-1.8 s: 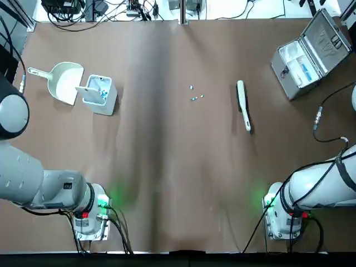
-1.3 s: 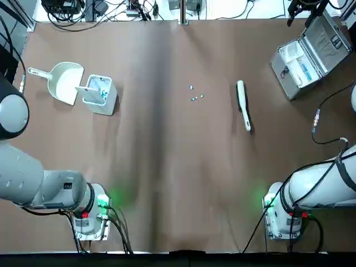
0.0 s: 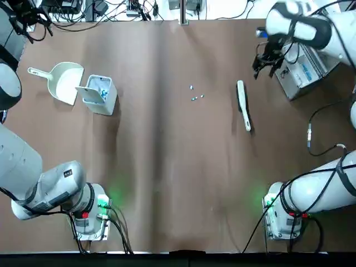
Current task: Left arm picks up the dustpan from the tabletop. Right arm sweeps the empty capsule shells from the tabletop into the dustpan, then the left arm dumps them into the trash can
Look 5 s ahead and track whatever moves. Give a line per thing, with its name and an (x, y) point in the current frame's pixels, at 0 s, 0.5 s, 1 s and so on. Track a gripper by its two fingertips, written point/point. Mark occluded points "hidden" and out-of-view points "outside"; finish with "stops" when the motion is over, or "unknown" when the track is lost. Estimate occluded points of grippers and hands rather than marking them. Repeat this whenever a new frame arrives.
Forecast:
left gripper: (32, 43)/(52, 36) (33, 51)/(50, 39) (31, 62)/(43, 47) (34, 71)/(42, 54) (38, 77)/(45, 60) (40, 81)/(46, 65) (40, 83)/(46, 68) (40, 82)/(45, 70) (39, 80)/(43, 71) (39, 78)/(42, 72) (37, 75)/(40, 70)
right gripper: (255, 79)/(270, 77) (247, 90)/(263, 88) (240, 109)/(255, 105) (240, 115)/(253, 112) (239, 119)/(253, 116) (240, 121)/(252, 118) (241, 121)/(251, 118) stops

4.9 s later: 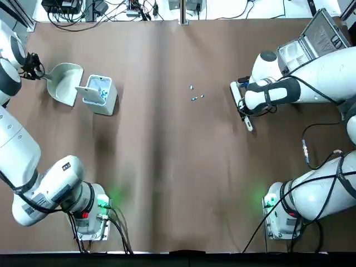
pale green dustpan: (61, 82) (55, 72) (57, 57) (72, 42) (100, 38) (128, 46) (150, 63) (161, 73) (165, 78) (170, 83) (172, 85)
white hand brush: (241, 106) (241, 104) (241, 92) (240, 78) (234, 75) (227, 81) (219, 93) (212, 99) (207, 100) (202, 100) (197, 101)
left gripper: (39, 78)/(42, 73) (31, 67)/(33, 62) (31, 49)/(34, 44) (45, 34)/(48, 28) (72, 31)/(75, 25) (102, 40)/(104, 34) (127, 56)/(130, 50) (141, 66)/(143, 61) (146, 71)/(149, 67) (152, 77)/(154, 72) (155, 80)/(157, 75)
right gripper: (243, 121)/(249, 118) (243, 119)/(249, 116) (243, 107)/(249, 104) (240, 93)/(247, 91) (233, 89)/(240, 87) (225, 94)/(232, 93) (216, 105)/(223, 104) (209, 110)/(216, 110) (203, 111)/(210, 111) (198, 112)/(205, 112) (192, 112)/(199, 112)

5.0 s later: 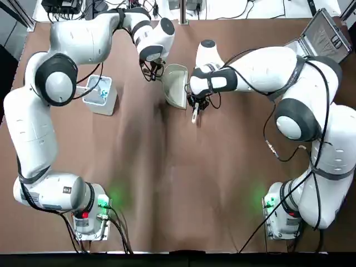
pale green dustpan: (172, 85) (176, 86) (176, 86) (176, 86) (177, 86) (177, 83) (177, 79) (176, 73) (170, 52) (152, 33) (136, 30)
white hand brush: (197, 101) (193, 101) (189, 103) (183, 105) (180, 106) (180, 101) (182, 92) (186, 79) (206, 52) (239, 40) (252, 62)
blue capsule shell: hidden hidden hidden hidden hidden hidden hidden hidden hidden (147, 34) (133, 32)
left gripper: (155, 80)/(157, 75) (157, 81)/(160, 76) (157, 81)/(160, 77) (157, 82)/(160, 77) (158, 81)/(160, 77) (158, 79)/(160, 75) (157, 76)/(159, 72) (155, 72)/(157, 67) (147, 53)/(149, 47) (128, 35)/(129, 29) (112, 30)/(114, 24)
right gripper: (192, 112)/(199, 112) (187, 112)/(194, 112) (184, 113)/(190, 113) (178, 115)/(185, 116) (174, 116)/(181, 116) (174, 111)/(181, 112) (177, 105)/(184, 105) (181, 92)/(188, 93) (199, 63)/(207, 65) (233, 53)/(240, 54) (251, 74)/(258, 72)

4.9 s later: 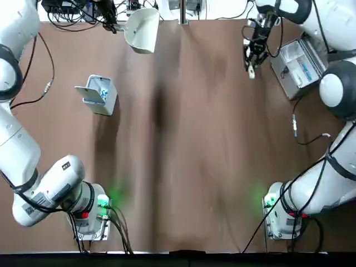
pale green dustpan: (139, 31) (130, 28) (125, 26) (114, 30) (103, 33) (96, 34) (91, 33) (86, 35) (82, 41) (80, 47) (82, 46)
white hand brush: (249, 57) (261, 74) (264, 83) (254, 90) (244, 96) (239, 100) stops
blue capsule shell: (135, 32) (128, 30) (121, 27) (111, 28) (101, 29) (94, 31) (90, 34) (85, 35) (80, 39) (75, 47) (79, 63)
blue capsule shell: hidden hidden (118, 43) (107, 47) (97, 52) (91, 55) (88, 56) (84, 58) (80, 62) (76, 66) (83, 73)
blue capsule shell: hidden hidden (117, 41) (107, 44) (96, 47) (90, 49) (87, 51) (83, 53) (78, 56) (74, 61) (82, 70)
blue capsule shell: hidden hidden (117, 39) (106, 42) (96, 45) (90, 47) (87, 48) (83, 50) (78, 53) (74, 59) (80, 68)
left gripper: (115, 31)/(116, 25) (106, 28)/(108, 22) (99, 23)/(101, 17) (89, 24)/(92, 17) (79, 24)/(82, 18) (72, 28)/(75, 22) (68, 34)/(70, 28) (64, 36)/(66, 29) (58, 34)/(61, 28) (55, 34)/(58, 28) (56, 31)/(60, 25)
right gripper: (247, 70)/(255, 68) (260, 86)/(268, 83) (264, 96)/(271, 92) (254, 102)/(261, 100) (243, 109)/(251, 107) (237, 113)/(245, 111) stops

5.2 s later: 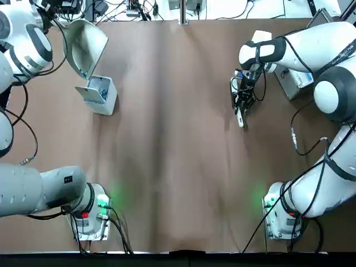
pale green dustpan: (82, 46) (86, 51) (87, 54) (84, 53) (78, 50) (69, 47) (62, 42) (67, 39) (68, 53) (68, 62) (69, 66)
left gripper: (57, 29)/(61, 24) (60, 32)/(63, 27) (61, 33)/(64, 28) (58, 30)/(62, 25) (51, 26)/(55, 21) (41, 24)/(45, 18) (36, 25)/(39, 19) (44, 30)/(46, 25) (44, 50)/(46, 45) (45, 59)/(47, 53) (47, 62)/(50, 56)
right gripper: (235, 114)/(246, 113) (233, 111)/(245, 112) (240, 87)/(254, 88) (255, 49)/(271, 52) outside outside outside outside (301, 5)/(323, 3) stops

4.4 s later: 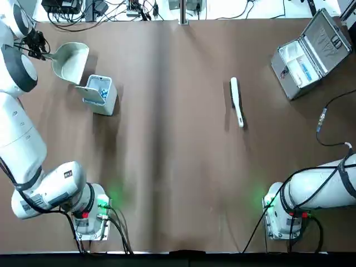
pale green dustpan: (67, 62) (69, 65) (71, 68) (72, 71) (72, 73) stops
left gripper: (44, 58)/(47, 53) (47, 61)/(49, 56) (49, 64)/(51, 59) (51, 67)/(53, 62) (51, 69)/(53, 64) (50, 71)/(53, 63) (42, 58)/(51, 48) (31, 40)/(47, 28) (44, 22)/(61, 15) outside outside

